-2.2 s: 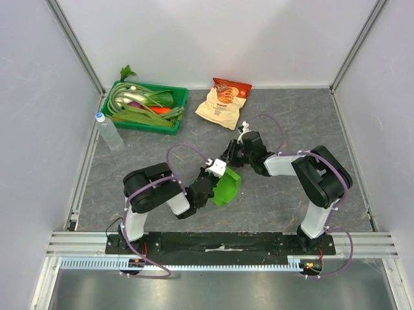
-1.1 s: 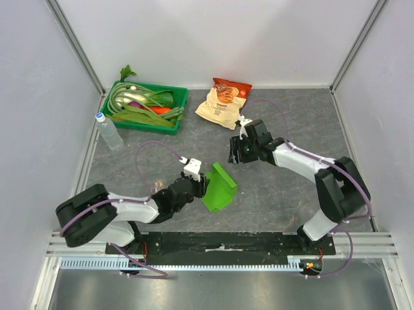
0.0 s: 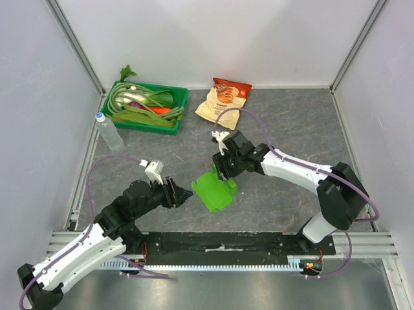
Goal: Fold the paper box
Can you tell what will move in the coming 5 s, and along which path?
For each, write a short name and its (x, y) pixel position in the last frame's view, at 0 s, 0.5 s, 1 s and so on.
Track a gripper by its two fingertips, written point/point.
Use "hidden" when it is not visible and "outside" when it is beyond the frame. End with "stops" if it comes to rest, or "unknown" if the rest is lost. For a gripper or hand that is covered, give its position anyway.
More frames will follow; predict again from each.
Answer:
green paper box: (215, 189) (212, 186) (224, 175) (229, 174) (233, 174) stops
small clear packet: hidden hidden hidden hidden hidden (161, 187) hidden hidden hidden (254, 156) (248, 175)
robot's left gripper: (184, 191)/(192, 192) (184, 192)/(192, 193) (179, 188)/(189, 187) (163, 178)/(178, 172) (152, 182)/(168, 175) (157, 181)/(167, 177) (154, 190)/(169, 185) (161, 190)/(170, 187) (165, 187)/(165, 187) (232, 156)/(232, 156) (243, 178)/(243, 178)
robot's right gripper: (219, 178)/(228, 172) (222, 175)/(225, 173) (237, 169)/(241, 169) (239, 169)/(243, 172) (244, 161)/(260, 164) (245, 164)/(261, 163) (244, 164)/(260, 163) (245, 162)/(261, 161) (245, 162)/(261, 161) (264, 154)/(281, 157) (266, 157)/(282, 162)

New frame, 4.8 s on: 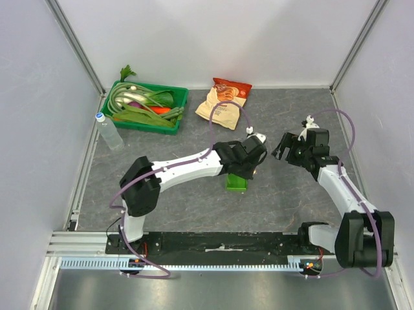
green paper box: (236, 174) (233, 175) (223, 172) (223, 172) (222, 172) (215, 175) (215, 175) stops
small clear packet: (253, 171) (237, 185) (224, 184) (224, 184) (223, 185) (215, 188) (213, 188) (213, 189) (213, 190) hidden (207, 185)
robot's left gripper: (249, 174)/(249, 174) (232, 175)/(241, 180) (212, 158)/(222, 163) (185, 187)/(192, 186) (202, 197)/(204, 196) (201, 191)/(203, 190) (195, 189)/(197, 188) (193, 189)/(197, 187) (194, 188)/(198, 187) (193, 188)/(196, 186) (186, 185)/(192, 183)
robot's right gripper: (272, 154)/(289, 159) (251, 164)/(264, 168) (222, 191)/(228, 193) (229, 172)/(239, 172) (251, 163)/(252, 164) (235, 175)/(239, 175) (233, 174)/(239, 172) (230, 172)/(235, 170) (229, 174)/(230, 173) (227, 172)/(227, 172) (225, 176)/(229, 174)

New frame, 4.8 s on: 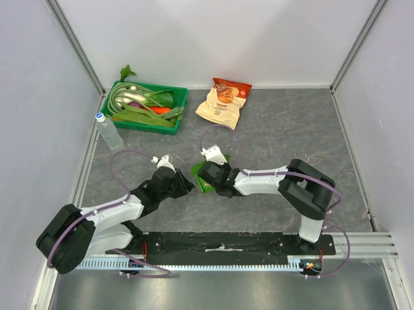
green paper box: (212, 174) (212, 175) (211, 175) (211, 171) (211, 169) (211, 170) (210, 170) (208, 169) stops
small clear packet: (208, 185) (207, 186) (207, 185) (207, 182) (208, 180) (206, 180) (206, 180) (204, 179) (201, 176) stops
robot's left gripper: (189, 186)/(193, 185) (181, 186)/(191, 183) (186, 173)/(196, 173) (189, 170)/(193, 171) (187, 169)/(194, 170) (184, 170)/(193, 171) (184, 169)/(193, 170) (182, 170)/(189, 170) (180, 167)/(190, 168) (177, 160)/(188, 161) (181, 159)/(190, 161)
robot's right gripper: (228, 173)/(228, 173) (221, 173)/(234, 167) (230, 163)/(236, 158) (223, 160)/(229, 155) (227, 158)/(234, 152) (226, 158)/(232, 152) (225, 160)/(228, 155) (222, 155)/(224, 152) (223, 156)/(223, 155) stops

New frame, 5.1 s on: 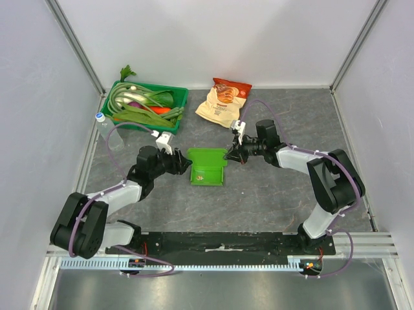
green paper box: (208, 167) (208, 168) (208, 168) (211, 163) (213, 158) (215, 162) (218, 167) (219, 171) (221, 174) stops
small clear packet: (199, 178) (200, 179) (201, 179) (205, 174) (207, 168) (210, 171) (213, 175) (214, 177) (214, 179) (214, 179) hidden
robot's left gripper: (183, 159)/(191, 161) (188, 157)/(190, 158) (189, 157)/(191, 158) (194, 154)/(194, 154) (196, 149)/(196, 149) (202, 152)/(202, 152) (205, 158)/(205, 158) (206, 163)/(206, 163) (207, 168)/(207, 168) (207, 175)/(207, 175) (203, 179)/(203, 179)
robot's right gripper: (224, 157)/(224, 157) (224, 158)/(224, 158) (225, 158)/(225, 158) (226, 152)/(226, 152) (228, 144)/(228, 144) (234, 151)/(234, 151) (236, 157)/(236, 157) (237, 162)/(237, 162) (238, 168)/(238, 168) (238, 175)/(238, 175) (238, 187)/(256, 188)

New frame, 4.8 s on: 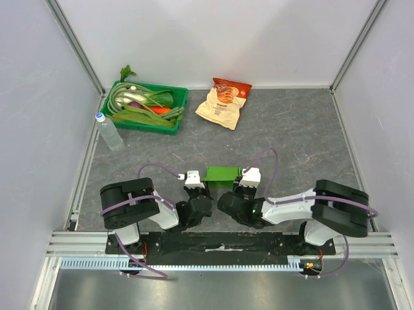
green paper box: (223, 176) (222, 176) (222, 176) (221, 176) (220, 176) (219, 177) (218, 178) (219, 177) (218, 177) (220, 175) (228, 170)
robot's left gripper: (206, 179)/(206, 179) (203, 178)/(203, 178) (205, 178)/(205, 178) (205, 183)/(211, 184) (203, 200)/(209, 202) (215, 175)/(215, 175) (216, 178)/(216, 178) (212, 177)/(217, 177) (190, 173)/(201, 171) (193, 177)/(203, 174) (198, 177)/(207, 173)
robot's right gripper: (239, 179)/(245, 180) (244, 194)/(263, 194) (221, 159)/(224, 160) (213, 173)/(214, 173) (212, 174)/(213, 174) (215, 179)/(215, 179) (223, 175)/(225, 175) (230, 179)/(234, 179) (232, 176)/(240, 176) (234, 175)/(234, 175) (239, 177)/(239, 177)

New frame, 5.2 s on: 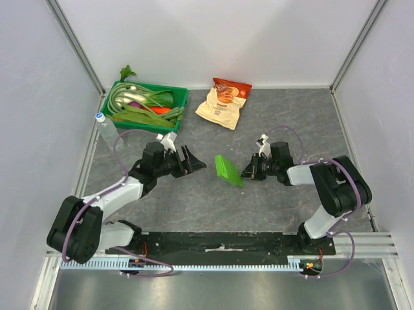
green paper box: (228, 170) (229, 171) (230, 172) (223, 176) hidden (202, 183) hidden (216, 187) (219, 190) stops
robot's left gripper: (194, 170)/(205, 166) (213, 167)/(224, 164) (221, 169)/(227, 167) (209, 172)/(211, 170) (193, 181)/(194, 178) (191, 181)/(190, 176) (174, 176)/(180, 167) (186, 173)/(192, 174) (196, 173)/(201, 176) (200, 175)/(203, 178) (203, 178)/(204, 179)
robot's right gripper: (239, 176)/(239, 176) (238, 177)/(238, 177) (238, 177)/(238, 177) (230, 177)/(243, 169) (203, 196)/(211, 175) (208, 185)/(210, 180) (215, 188)/(217, 184) (220, 192)/(222, 187) (222, 194)/(223, 190) stops

